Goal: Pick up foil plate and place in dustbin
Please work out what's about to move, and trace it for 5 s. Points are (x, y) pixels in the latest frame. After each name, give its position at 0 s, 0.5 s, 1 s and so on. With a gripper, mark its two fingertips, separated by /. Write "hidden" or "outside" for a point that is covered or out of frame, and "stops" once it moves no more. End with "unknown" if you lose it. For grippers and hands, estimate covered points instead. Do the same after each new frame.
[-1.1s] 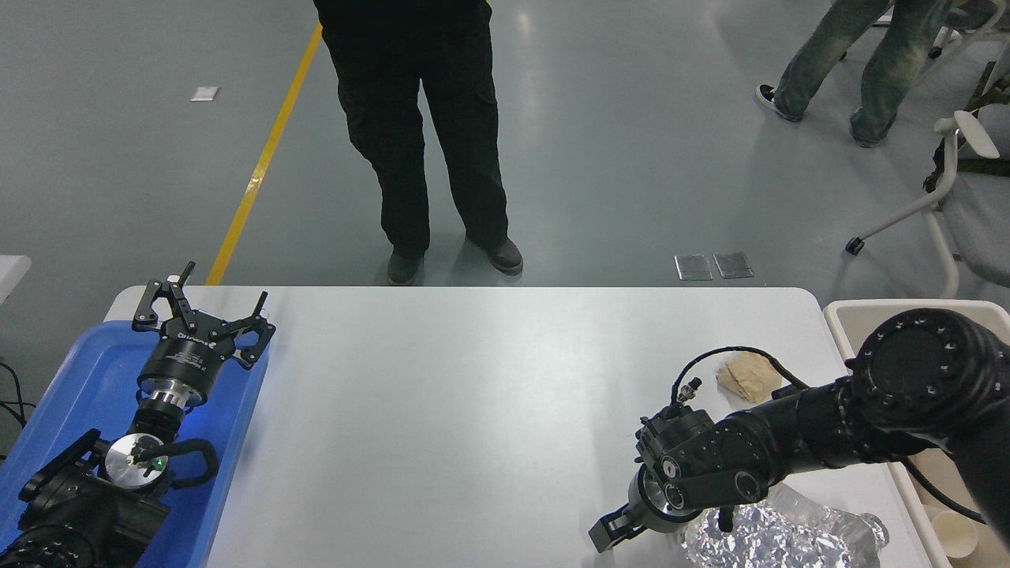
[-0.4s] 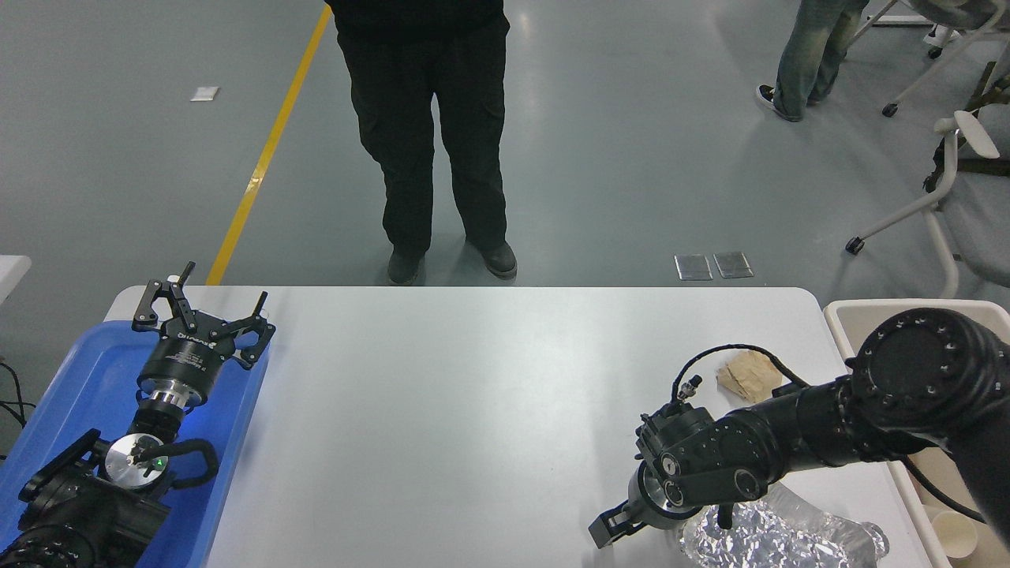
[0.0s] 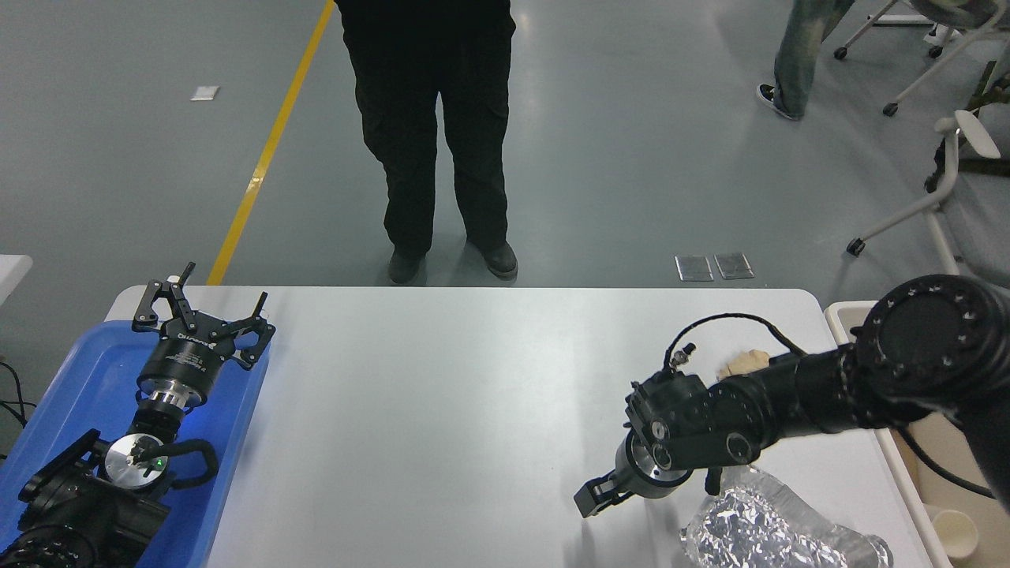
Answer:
robot's right gripper: (597, 504)/(654, 479) (574, 475)/(637, 451) (569, 340)/(643, 337) (689, 259)/(779, 262) (764, 262)/(860, 271) (827, 388)/(908, 405) (843, 498)/(897, 479) (789, 509)/(825, 473) (782, 514)/(816, 480) (810, 517)/(810, 517) (815, 527)/(815, 527)

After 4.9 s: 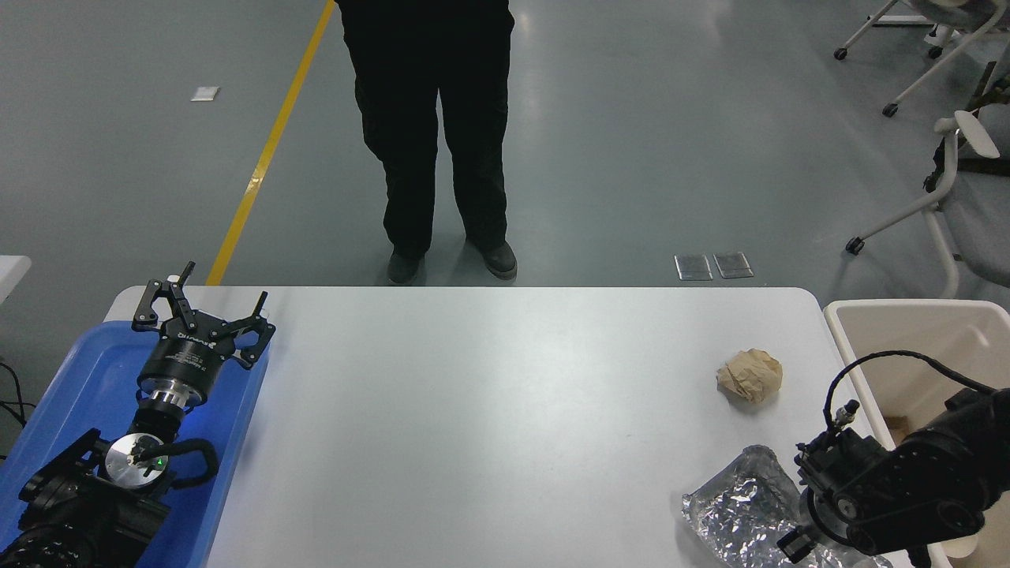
foil plate: (773, 529) (730, 510) (703, 470) (675, 372) (731, 333) (863, 317) (973, 365) (1000, 405) (988, 435) (951, 491) hidden
robot's right gripper: (818, 528)/(818, 528) (780, 506)/(780, 506) (759, 469)/(759, 469) (739, 379)/(739, 379) (784, 346)/(784, 346) (933, 339)/(933, 339) outside outside outside outside outside

